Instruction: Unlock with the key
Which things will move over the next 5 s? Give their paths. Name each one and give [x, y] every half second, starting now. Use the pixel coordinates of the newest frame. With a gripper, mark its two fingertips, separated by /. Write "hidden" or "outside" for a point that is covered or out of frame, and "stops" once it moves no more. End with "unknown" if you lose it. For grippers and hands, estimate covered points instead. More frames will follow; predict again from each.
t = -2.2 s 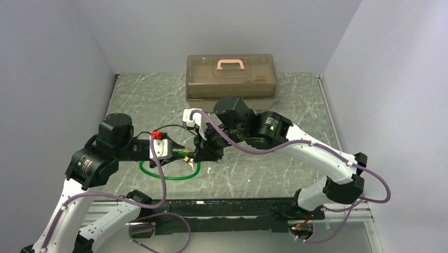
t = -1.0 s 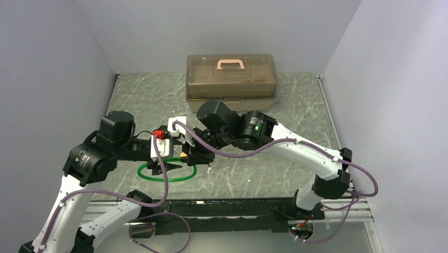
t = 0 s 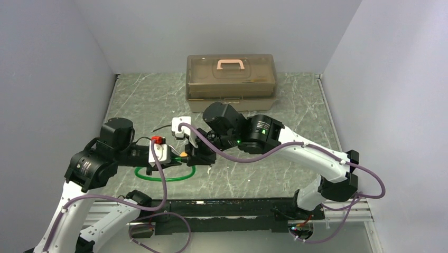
green cable lock: [165, 168] [166, 168] [166, 168] [166, 168] [166, 168] [163, 169] [162, 168] [161, 165] [159, 159] [162, 145] [163, 140]
silver cable lock keys: hidden [204, 161] [204, 160] [204, 160] [204, 160] [202, 161] [201, 161] [200, 158] [199, 155] [199, 149] [203, 142]
robot's left gripper: [182, 161]/[182, 162] [179, 162]/[179, 164] [179, 160]/[179, 162] [179, 160]/[179, 162] [179, 159]/[179, 161] [177, 160]/[177, 161] [176, 159]/[176, 160] [176, 156]/[177, 158] [173, 149]/[174, 151] [173, 139]/[174, 141] [179, 134]/[179, 136]
robot's right gripper: [188, 163]/[188, 158] [210, 143]/[211, 136] [205, 153]/[204, 147] [206, 155]/[205, 150] [203, 154]/[203, 153] [200, 157]/[200, 157] [199, 157]/[199, 156] [198, 155]/[198, 155] [194, 151]/[195, 151] [194, 144]/[194, 144] [198, 133]/[198, 132]

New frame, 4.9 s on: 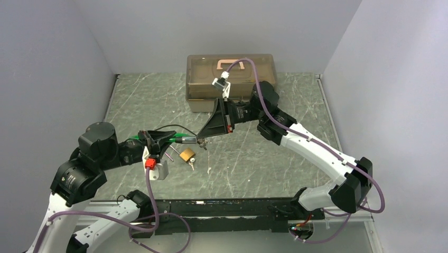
green cable lock: [162, 140] [168, 139] [177, 139] [181, 139] [190, 143] [187, 137] [188, 134] [193, 143] [193, 156] [196, 162] [202, 164]
silver cable lock keys: [202, 143] [205, 136] [208, 128] [210, 118] [217, 116] [211, 101] [202, 95] [198, 111] [193, 132] [187, 135] [186, 133]
robot's left gripper: [176, 134]/[177, 136] [182, 134]/[182, 136] [184, 129]/[185, 131] [187, 125]/[187, 128] [193, 126]/[194, 128] [194, 118]/[194, 120] [179, 112]/[179, 114] [183, 133]/[184, 134] [179, 144]/[180, 145] [177, 151]/[179, 152] [167, 141]/[178, 153]
robot's right gripper: [197, 135]/[197, 135] [221, 114]/[220, 110] [210, 147]/[210, 132] [201, 138]/[201, 132] [213, 143]/[214, 141] [206, 138]/[206, 137] [218, 145]/[219, 144] [223, 146]/[224, 146] [220, 153]/[222, 153] [222, 154]/[223, 153] [228, 155]/[231, 155]

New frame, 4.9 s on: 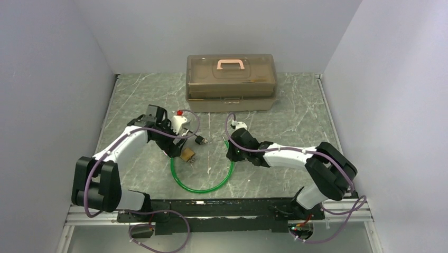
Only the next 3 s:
robot's left gripper: [168, 142]/[180, 155] [141, 126]/[157, 137] [123, 127]/[142, 130] [147, 128]/[164, 133] [146, 125]/[164, 130] [144, 120]/[163, 125] [143, 121]/[162, 126]
robot's right gripper: [228, 155]/[230, 155] [227, 146]/[245, 143] [283, 118]/[303, 127] [302, 117]/[320, 128] [298, 122]/[316, 132] [291, 125]/[310, 130] [291, 123]/[310, 128]

